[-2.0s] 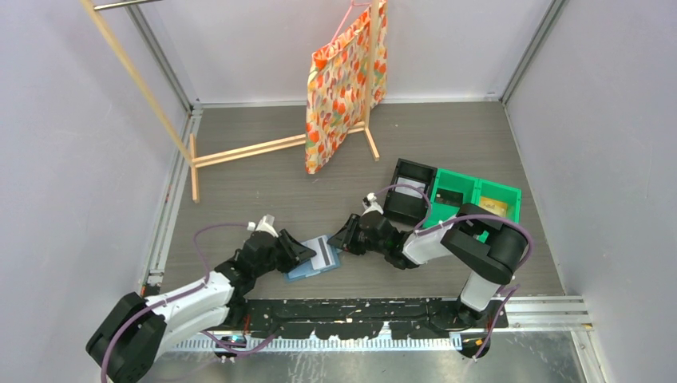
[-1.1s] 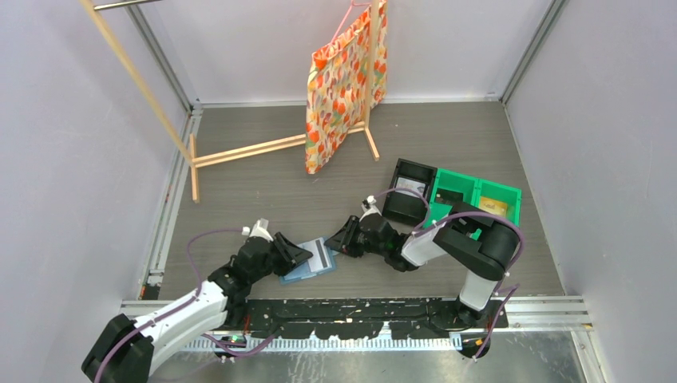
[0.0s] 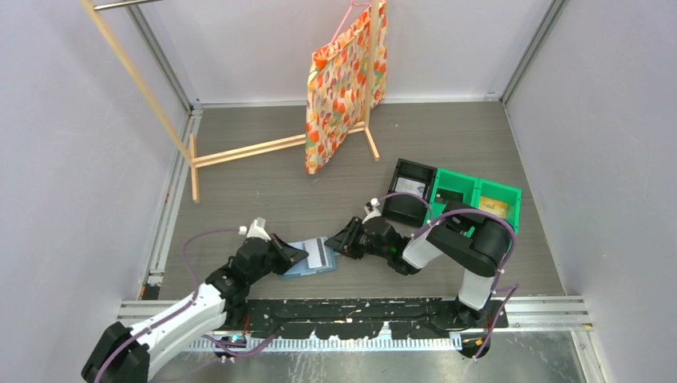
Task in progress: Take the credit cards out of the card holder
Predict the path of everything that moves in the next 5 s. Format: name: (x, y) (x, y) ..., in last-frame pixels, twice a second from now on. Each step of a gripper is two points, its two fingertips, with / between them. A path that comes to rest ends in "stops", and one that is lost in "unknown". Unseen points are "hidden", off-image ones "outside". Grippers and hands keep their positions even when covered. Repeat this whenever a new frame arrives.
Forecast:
blue card holder: (308, 258) (324, 247) (336, 239) (331, 239) (325, 238) (324, 238) (324, 238) (323, 235) stops
white card with black stripe: (316, 253) (332, 247) (345, 242) (340, 241) (334, 239) (335, 240) (335, 240) (332, 237) (331, 234) stops
robot's left gripper: (306, 253)/(306, 252) (315, 247)/(315, 247) (334, 234)/(335, 234) (330, 237)/(333, 235) (329, 238)/(332, 237) (321, 237)/(325, 235) (324, 233)/(328, 232) (320, 231)/(323, 229) stops
robot's right gripper: (326, 242)/(331, 245) (349, 237)/(353, 241) (357, 235)/(366, 240) (351, 232)/(360, 237) (350, 230)/(358, 236) (360, 228)/(370, 234) (345, 247)/(356, 254) (336, 239)/(345, 247) (335, 236)/(341, 243) (344, 230)/(350, 238) (339, 227)/(344, 233)

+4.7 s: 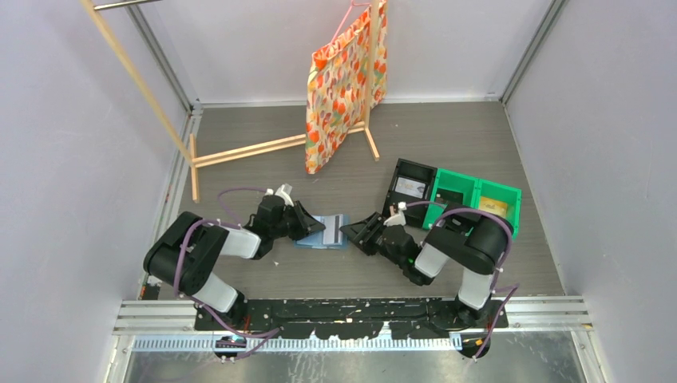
blue card holder: (323, 232) (323, 231) (323, 231) (323, 232) (323, 233) (323, 232) (322, 231) (320, 229) (319, 227) (317, 226) (314, 220)
white card with black stripe: (332, 230) (332, 231) (331, 232) (332, 232) (332, 231) (333, 230) (332, 228) (329, 225) (328, 222) (326, 220) (324, 215)
robot's left gripper: (322, 228)/(324, 226) (322, 229)/(324, 227) (322, 228)/(324, 226) (323, 228)/(325, 226) (323, 229)/(325, 228) (322, 229)/(324, 228) (307, 241)/(316, 236) (311, 241)/(318, 235) (317, 236)/(323, 229) (319, 232)/(322, 226) (315, 227)/(316, 223)
robot's right gripper: (341, 228)/(347, 235) (339, 227)/(344, 233) (338, 233)/(341, 236) (334, 234)/(335, 235) (339, 234)/(341, 237) (341, 233)/(341, 234) (340, 230)/(341, 230) (337, 228)/(337, 229) (337, 226)/(337, 227) (335, 223)/(335, 224) (332, 218)/(332, 219)

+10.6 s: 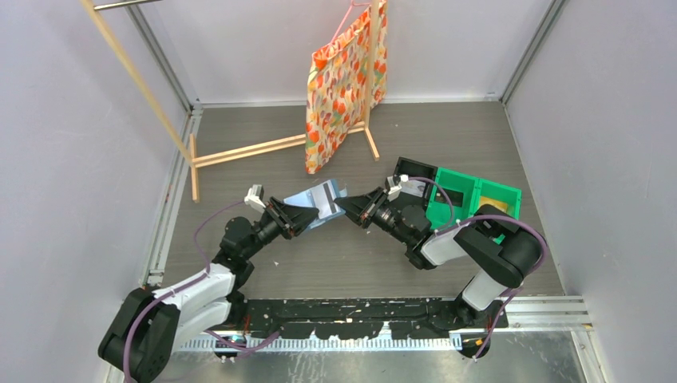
blue card holder: (314, 205) (314, 203) (312, 206) (316, 215) (326, 236) (325, 244) stops
white card with black stripe: (324, 200) (324, 198) (322, 202) (325, 209) (333, 230) (336, 241) stops
robot's left gripper: (318, 212)/(318, 209) (317, 210)/(317, 209) (312, 213)/(312, 213) (308, 217)/(309, 213) (314, 232)/(318, 225) (314, 240)/(319, 232) (322, 238)/(327, 231) (321, 242)/(327, 236) stops
robot's right gripper: (334, 201)/(334, 202) (334, 199)/(334, 200) (333, 202)/(333, 203) (334, 204)/(334, 205) (343, 227)/(343, 228) (350, 241)/(354, 247) (348, 226)/(353, 228) (349, 236)/(350, 237) (345, 240)/(347, 240) (341, 238)/(343, 239) (338, 237)/(340, 238)

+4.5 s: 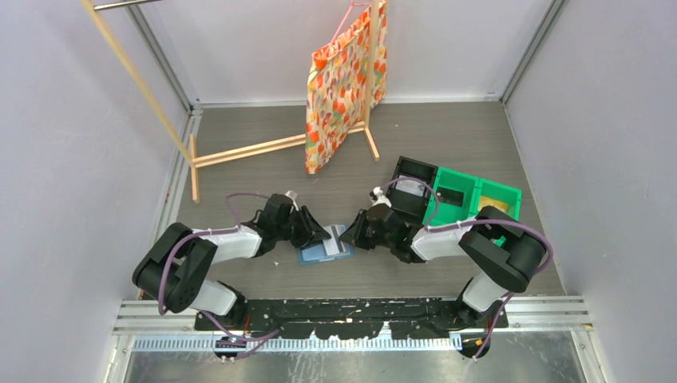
blue card holder: (325, 244) (324, 245) (324, 245) (323, 248) (324, 250) (329, 249) (333, 249) (338, 247) stops
robot's left gripper: (324, 240)/(330, 235) (325, 240)/(328, 238) (322, 240)/(323, 239) (321, 241)/(321, 241) (326, 244)/(326, 244) (330, 240)/(330, 240) (336, 242)/(336, 242) (337, 239)/(338, 239) (330, 239)/(330, 239) (324, 237)/(324, 236) (317, 229)/(318, 229)

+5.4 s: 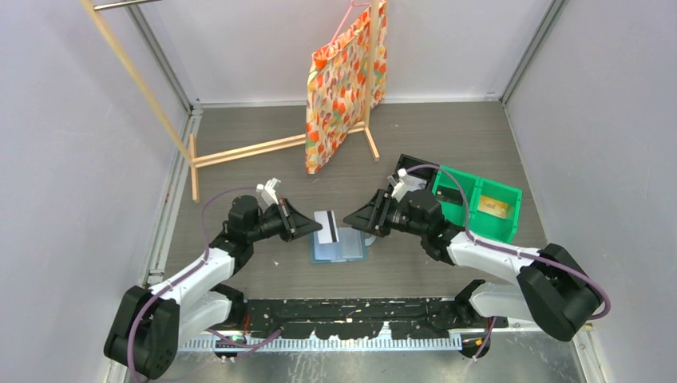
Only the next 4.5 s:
white card with black stripe: (327, 226) (329, 222) (328, 223) (358, 196) (392, 184) (407, 184) hidden hidden hidden hidden
robot's left gripper: (321, 225)/(321, 225) (323, 218)/(323, 218) (323, 223)/(323, 223) (313, 224)/(321, 216) (304, 228)/(315, 220) (304, 230)/(315, 222) (303, 232)/(314, 225) stops
robot's right gripper: (345, 220)/(352, 224) (336, 225)/(342, 229) (334, 222)/(335, 223) (353, 200)/(353, 200) (425, 191)/(425, 191) (433, 179)/(433, 179) (422, 166)/(422, 166) (414, 182)/(414, 182) (406, 177)/(406, 177) (413, 180)/(413, 180)

